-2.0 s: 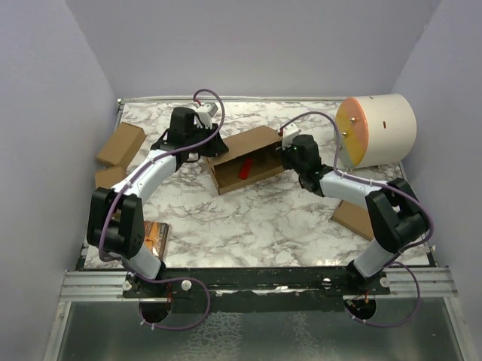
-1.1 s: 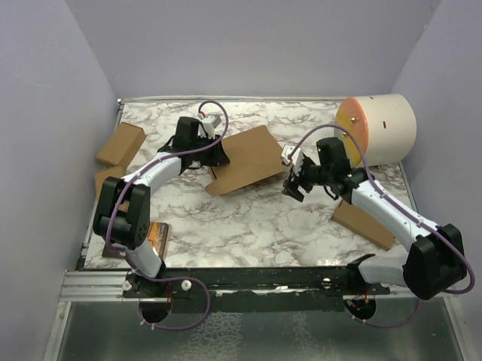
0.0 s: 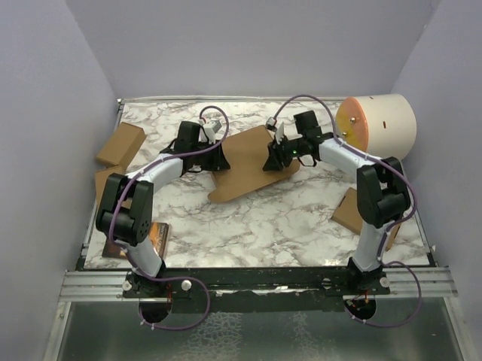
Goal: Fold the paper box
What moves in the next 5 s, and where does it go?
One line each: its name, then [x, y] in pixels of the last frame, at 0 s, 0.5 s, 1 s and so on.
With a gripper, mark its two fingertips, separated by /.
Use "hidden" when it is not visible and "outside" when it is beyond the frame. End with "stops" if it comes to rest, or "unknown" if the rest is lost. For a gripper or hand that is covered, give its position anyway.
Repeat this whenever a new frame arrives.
robot's left gripper: [226, 166]/[230, 166] [206, 165]/[222, 165] [201, 175]/[214, 169] [205, 178]/[216, 170] [211, 179]/[221, 171] [211, 179]/[221, 170] [210, 181]/[221, 172] [205, 177]/[216, 168] stops
robot's right gripper: [264, 168]/[267, 163] [276, 153]/[284, 146] [280, 155]/[284, 154] [284, 154]/[285, 153] [285, 154]/[286, 154] [286, 154]/[288, 154] [282, 151]/[287, 151] [276, 144]/[281, 144] [272, 146]/[276, 146] stops

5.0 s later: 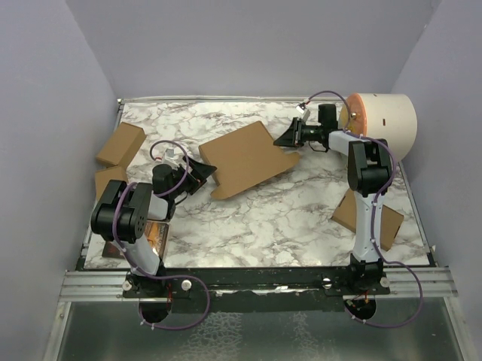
brown cardboard box: [247, 159] [248, 159] [248, 159] [248, 158] [244, 159] [240, 157] [236, 155] [236, 154] [236, 153] [234, 150] [214, 127]
robot's left gripper: [206, 178]/[215, 167] [207, 177]/[217, 166] [215, 172]/[222, 160] [215, 169]/[220, 160] [209, 167]/[214, 158] [204, 165]/[210, 153] [204, 166]/[209, 152] [205, 166]/[210, 152] [205, 166]/[209, 151] [201, 165]/[204, 142] [174, 135]/[180, 112]
robot's right gripper: [275, 144]/[277, 145] [277, 144]/[278, 145] [277, 144]/[278, 145] [278, 145]/[279, 146] [278, 141]/[285, 142] [268, 152]/[272, 134] [248, 191]/[244, 162] [239, 183]/[240, 156] [237, 172]/[238, 156] [235, 169]/[238, 153] [231, 145]/[238, 128]

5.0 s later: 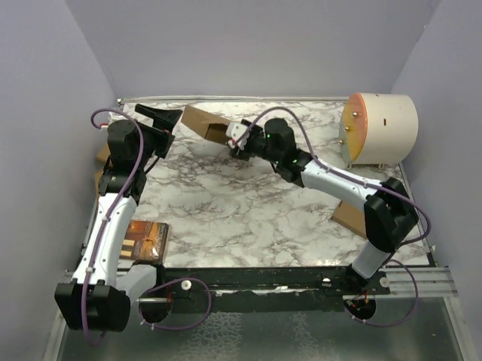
brown cardboard box: [214, 127] [248, 118] [242, 161] [243, 177] [246, 176] [246, 170] [247, 162] [242, 162] [235, 165] stops
robot's left gripper: [173, 135]/[180, 112] [173, 149]/[186, 132] [182, 158]/[199, 149] [201, 178]/[219, 168] [201, 179]/[220, 172] [203, 168]/[222, 163] [207, 152]/[225, 149] [203, 152]/[221, 149] [202, 153]/[216, 152] [221, 160]/[229, 159] [228, 168]/[236, 166]
robot's right gripper: [231, 144]/[238, 127] [249, 120]/[257, 110] [248, 153]/[251, 156] [247, 161]/[250, 167] [248, 162]/[254, 165] [262, 166]/[271, 160] [278, 172]/[280, 159] [276, 174]/[276, 171] [257, 194]/[256, 191] [267, 216]/[262, 197] [262, 207]/[257, 193]

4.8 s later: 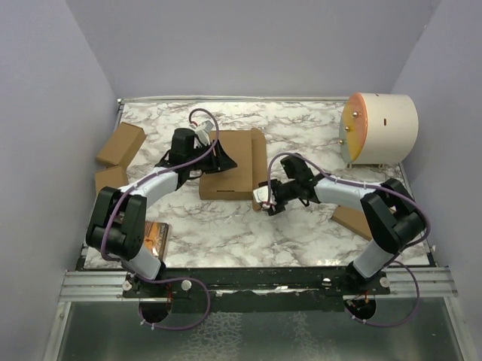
robot's left gripper: [228, 165]/[236, 164] [227, 172]/[234, 171] [225, 171]/[232, 170] [223, 171]/[231, 170] [223, 170]/[230, 169] [223, 170]/[230, 169] [222, 169]/[231, 168] [208, 162]/[223, 162] [192, 165]/[210, 163] [188, 165]/[205, 162] [189, 170]/[205, 167]
robot's right gripper: [263, 209]/[258, 194] [260, 201]/[258, 195] [259, 191]/[259, 186] [261, 193]/[262, 189] [260, 191]/[261, 186] [260, 190]/[261, 188] [260, 192]/[260, 190] [257, 198]/[257, 196] [263, 201]/[262, 190] [254, 142]/[261, 131] [251, 131]/[259, 126]

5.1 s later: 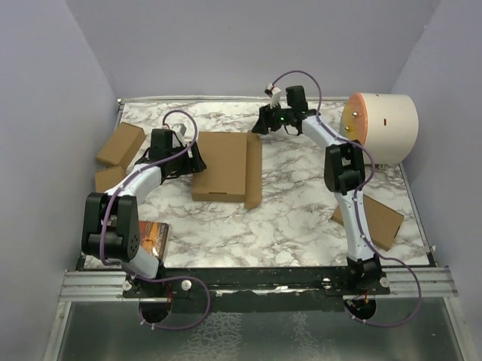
brown cardboard box: [227, 168] [226, 168] [224, 178] [224, 181] [224, 183] [225, 183] [225, 183] [222, 186] stops
robot's left gripper: [189, 169]/[205, 166] [190, 166]/[206, 164] [193, 164]/[209, 162] [187, 152]/[205, 151] [186, 159]/[202, 157] [187, 161]/[203, 159] [195, 164]/[211, 164] [196, 166]/[212, 166] [189, 163]/[207, 162] [183, 174]/[201, 170] [182, 174]/[200, 171]
robot's right gripper: [251, 132]/[259, 127] [250, 138]/[253, 136] [257, 151]/[258, 150] [263, 158]/[263, 157] [265, 160]/[265, 159] [265, 161]/[266, 159] [266, 162]/[267, 160] [263, 169]/[264, 167] [272, 160]/[276, 149] [273, 215]/[265, 192] [272, 231]/[261, 207]

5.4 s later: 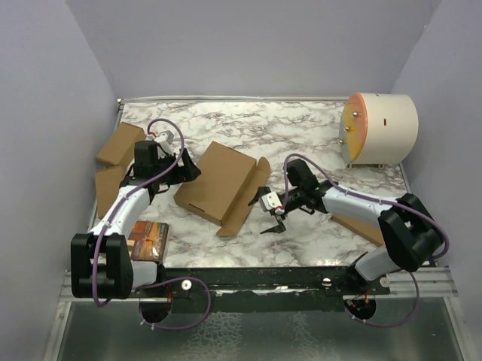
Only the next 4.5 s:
robot's left gripper: [181, 174]/[200, 171] [180, 172]/[199, 170] [181, 178]/[198, 173] [184, 182]/[199, 176] [187, 189]/[200, 183] [186, 189]/[201, 183] stops
robot's right gripper: [260, 233]/[248, 206] [255, 227]/[247, 199] [239, 246]/[232, 222] [229, 232]/[228, 223] [238, 221]/[237, 216] [248, 225]/[247, 217] [244, 227]/[242, 219] [243, 225]/[241, 218] stops

